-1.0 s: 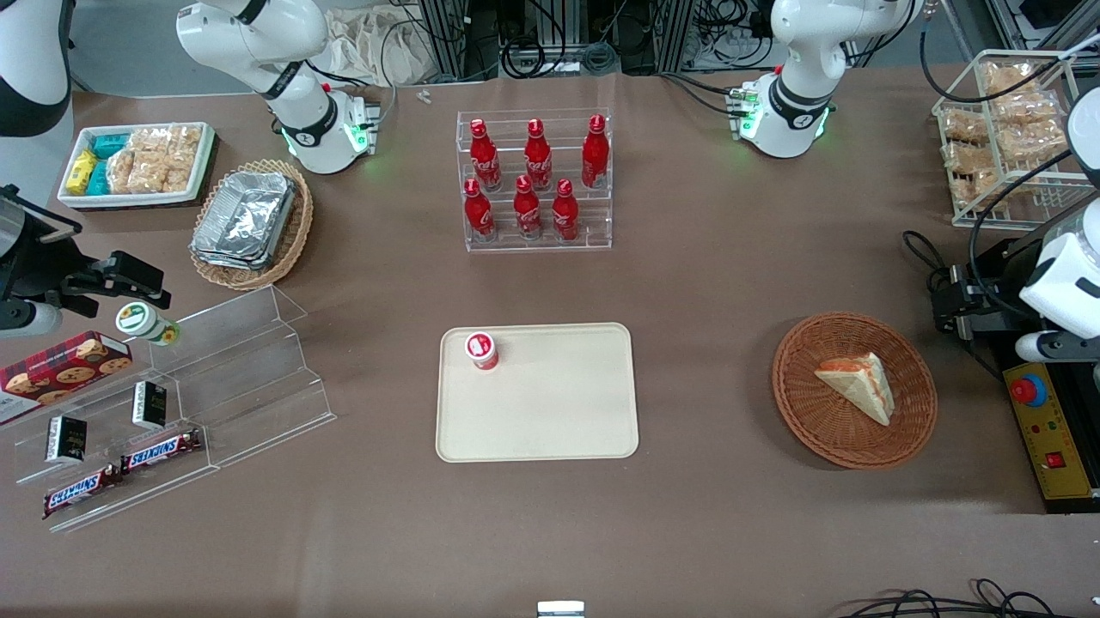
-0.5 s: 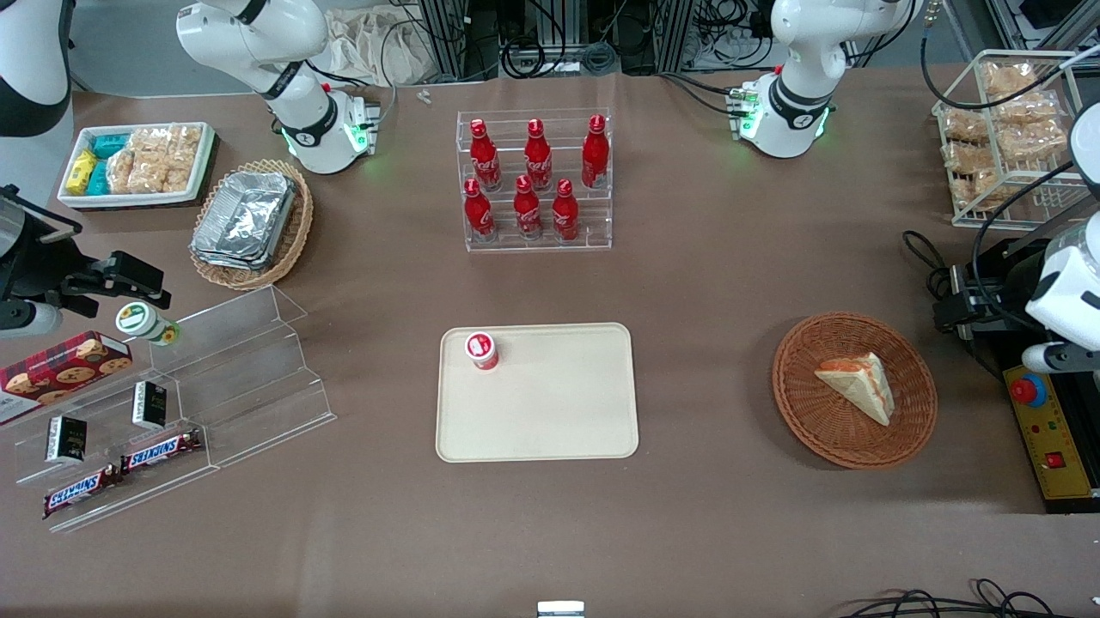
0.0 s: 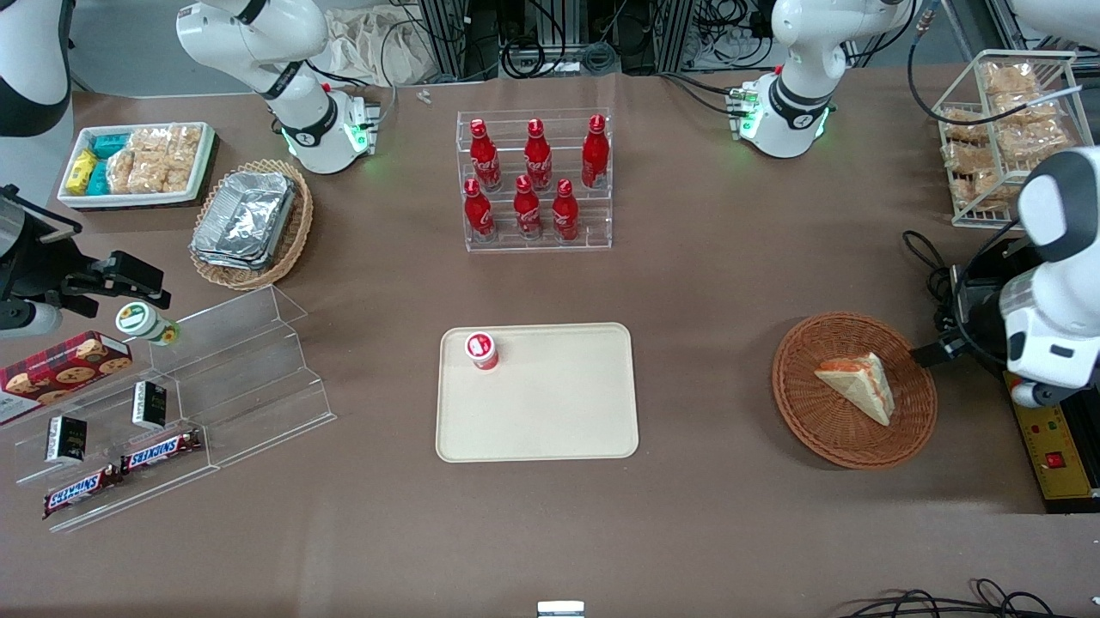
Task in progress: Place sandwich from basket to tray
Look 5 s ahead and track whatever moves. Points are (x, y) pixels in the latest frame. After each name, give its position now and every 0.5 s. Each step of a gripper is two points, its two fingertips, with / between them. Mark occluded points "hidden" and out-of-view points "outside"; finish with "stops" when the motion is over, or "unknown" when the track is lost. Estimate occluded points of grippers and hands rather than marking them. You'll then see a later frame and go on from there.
triangular sandwich: (859, 385) (859, 385) (859, 384) (862, 383) (872, 383) (824, 358) (739, 356) (625, 372) (602, 371) hidden hidden
gripper: (915, 362)/(963, 336) (871, 385)/(903, 354) (857, 386)/(888, 356) (855, 389)/(874, 366) (885, 385)/(894, 374) (878, 351)/(888, 343) (678, 346)/(689, 343) (603, 358)/(613, 357) (595, 360)/(605, 360) (587, 369)/(621, 367) (662, 390)/(716, 375)

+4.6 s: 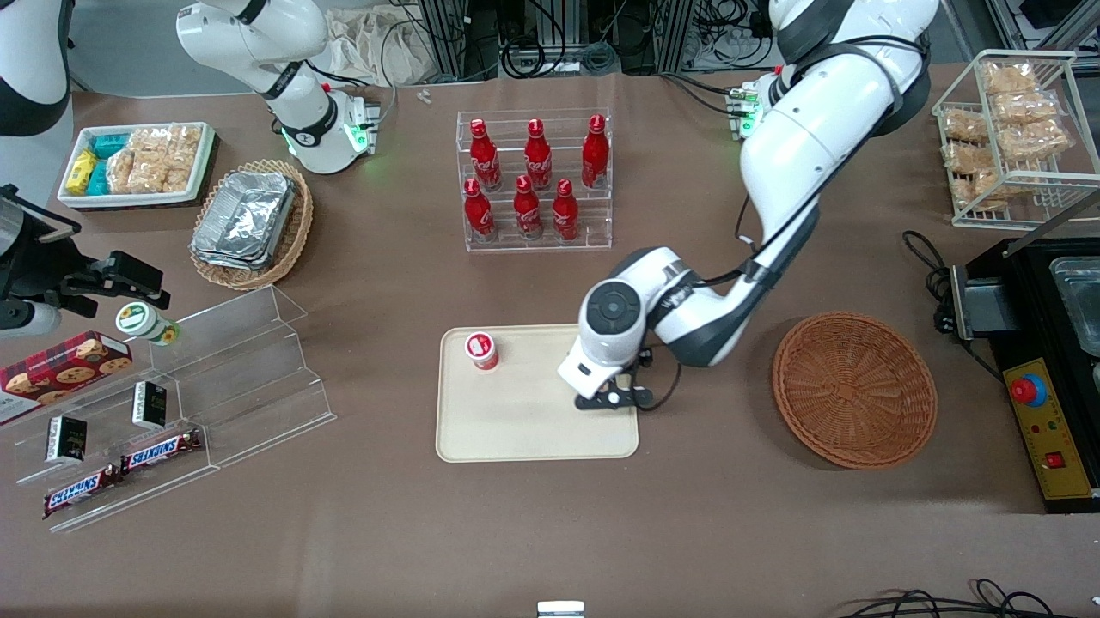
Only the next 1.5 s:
gripper: (589, 375)/(628, 372) (679, 388)/(734, 371) (772, 346)/(834, 338) (866, 311)/(930, 312)

